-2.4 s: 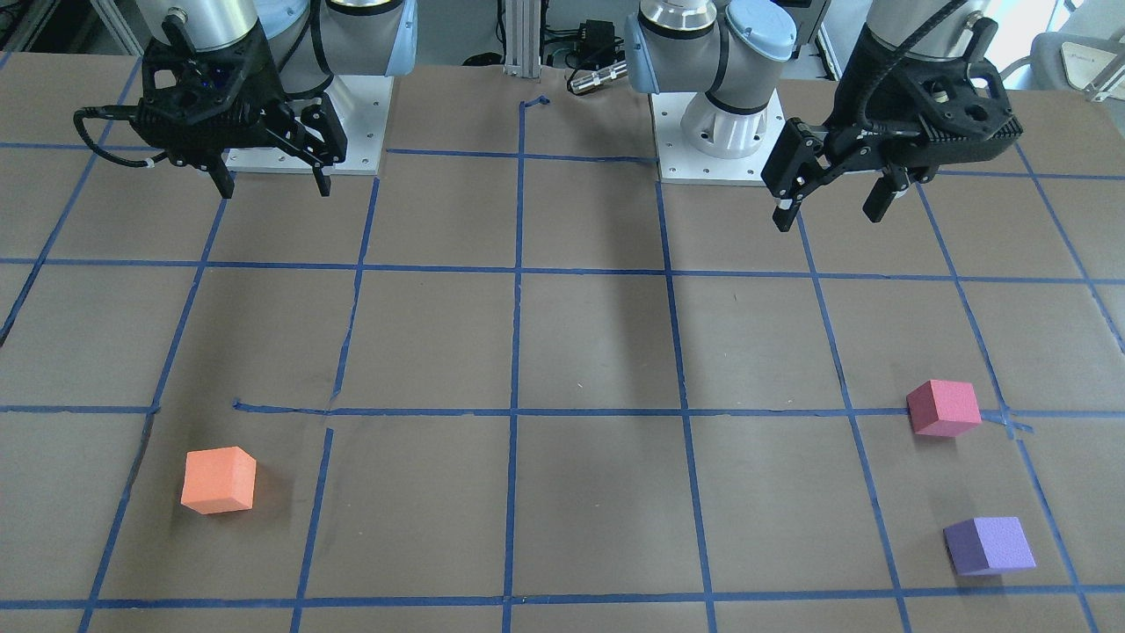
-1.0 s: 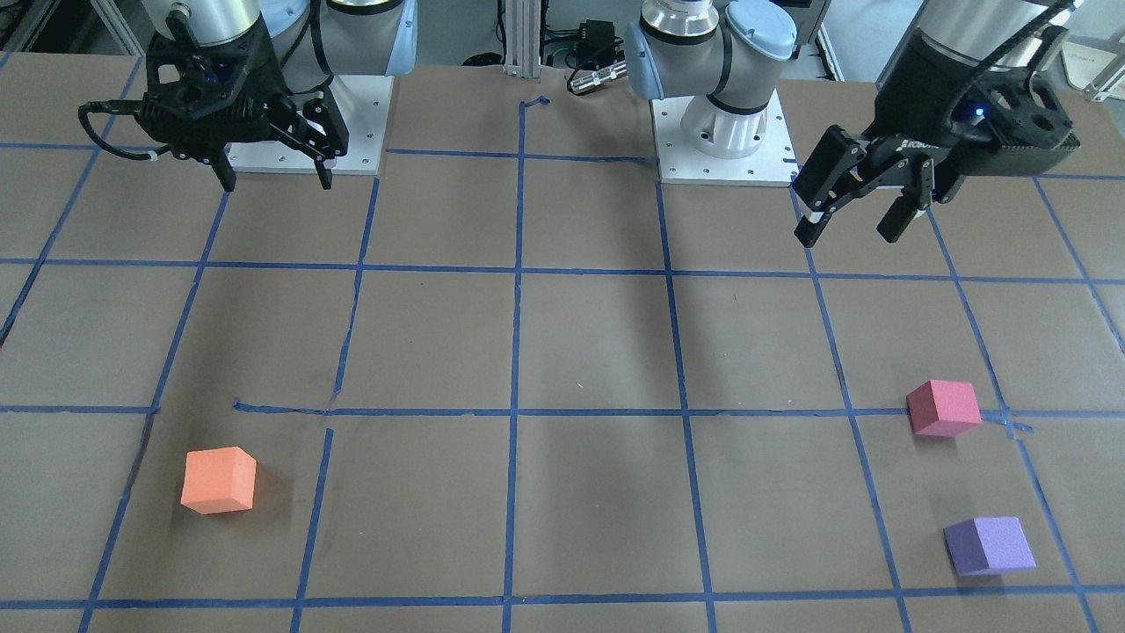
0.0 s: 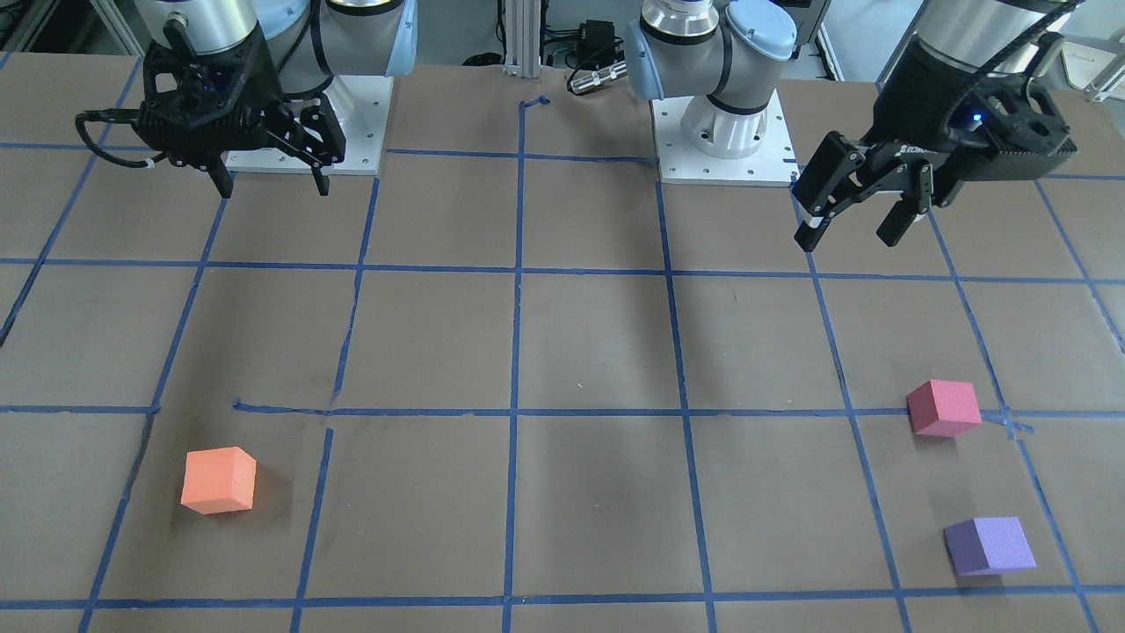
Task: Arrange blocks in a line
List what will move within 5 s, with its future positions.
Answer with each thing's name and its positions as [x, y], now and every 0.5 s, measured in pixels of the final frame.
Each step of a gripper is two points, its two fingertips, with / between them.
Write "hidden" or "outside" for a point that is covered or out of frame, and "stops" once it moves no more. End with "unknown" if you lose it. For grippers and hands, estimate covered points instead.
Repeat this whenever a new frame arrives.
orange block: [218, 480] [218, 480] [218, 480] [218, 480] [218, 480] [218, 480] [218, 480] [218, 480] [218, 481] [234, 480] [274, 475]
robot's left gripper: [879, 242]/[804, 247] [868, 242]/[795, 248] [865, 245]/[793, 251] [861, 259]/[789, 265] stops
robot's right gripper: [323, 191]/[234, 193] [320, 194]/[231, 195] [309, 217]/[219, 218] [256, 291]/[167, 295] [228, 374]/[141, 388] [229, 429]/[145, 444] [235, 460]/[156, 468] [246, 468]/[170, 474] [247, 483]/[177, 488] [234, 491]/[189, 494] [294, 477]/[247, 479]

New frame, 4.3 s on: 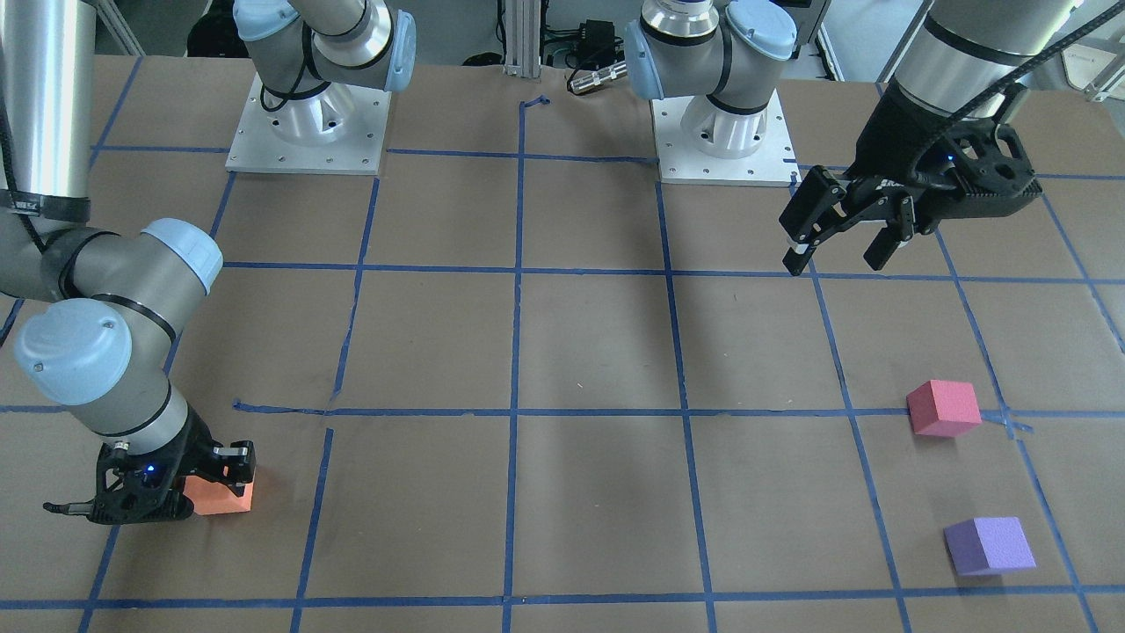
orange block: [218, 482] [257, 477] [321, 473] [401, 469] [480, 466] [526, 463] [543, 461] stops
robot's left gripper: [865, 266]/[792, 271] [864, 266]/[791, 271] [867, 263]/[794, 268] [863, 266]/[790, 271] [852, 235]/[778, 238] [843, 173]/[768, 169] [842, 170]/[766, 168] [844, 171]/[766, 170] [846, 181]/[768, 181] [844, 197]/[767, 198] [806, 266]/[724, 264]
robot's right gripper: [240, 489]/[190, 492] [254, 483]/[207, 486] [370, 466]/[324, 467] [475, 465]/[432, 465] [529, 468]/[487, 468] [553, 469]/[512, 468] [561, 467]/[521, 465] [574, 461]/[508, 458] [526, 434]/[450, 431] [413, 362]/[324, 364] [330, 290]/[233, 296]

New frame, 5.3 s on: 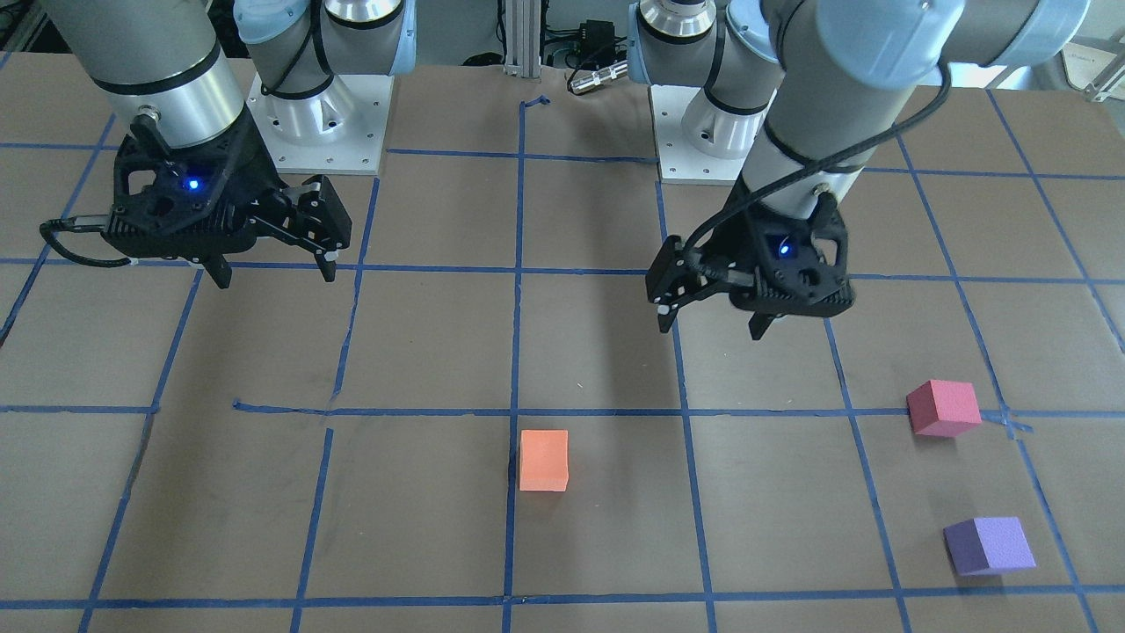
orange block: [543, 461] [543, 461] [545, 461] [583, 469] [621, 478] [689, 485] [830, 490] [970, 495] [1001, 489] stops
robot's left gripper: [748, 330]/[665, 324] [629, 422]/[552, 416] [597, 460]/[526, 455] [578, 467]/[511, 462] [575, 479]/[536, 479] [705, 497]/[671, 502] [886, 498]/[850, 497] [1005, 511]/[969, 509] [1023, 511]/[988, 508] [1017, 500]/[983, 498] [1022, 500]/[988, 497]
robot's right gripper: [329, 275]/[233, 281] [327, 249]/[232, 257] [307, 237]/[212, 243] stops

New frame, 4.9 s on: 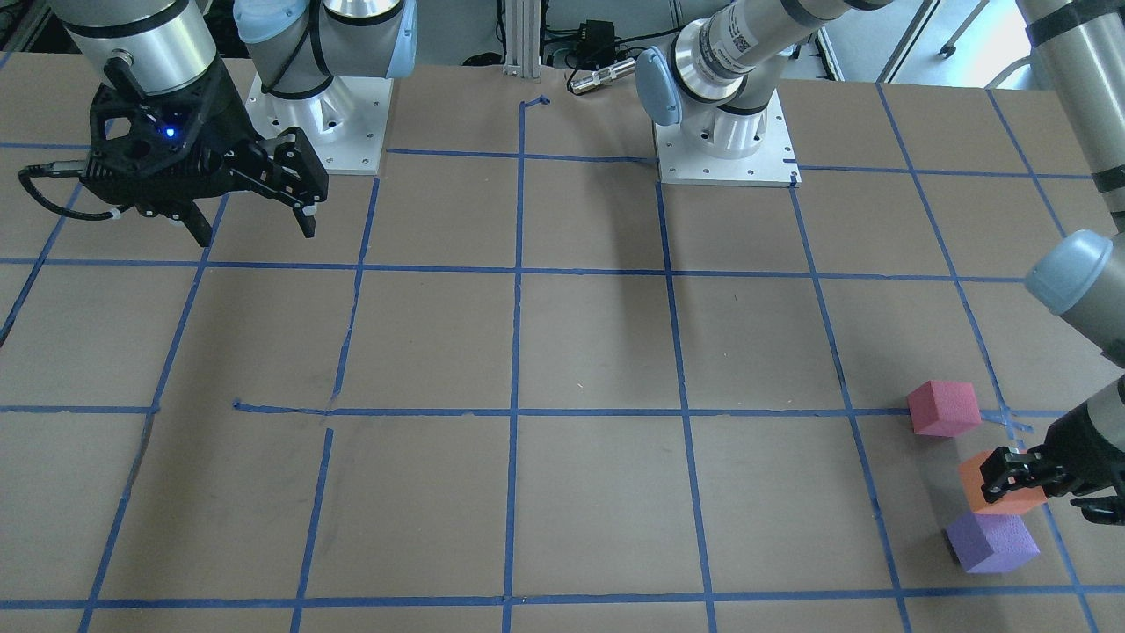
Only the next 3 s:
orange block: [1002, 484] [993, 479] [984, 475] [977, 477] [972, 484] stops
robot's left gripper: [1020, 500]/[986, 497] [1016, 498]/[982, 495] [997, 491]/[965, 488] [988, 491]/[957, 489] [993, 499]/[960, 497] [1020, 450]/[953, 447] [881, 308]/[801, 304]

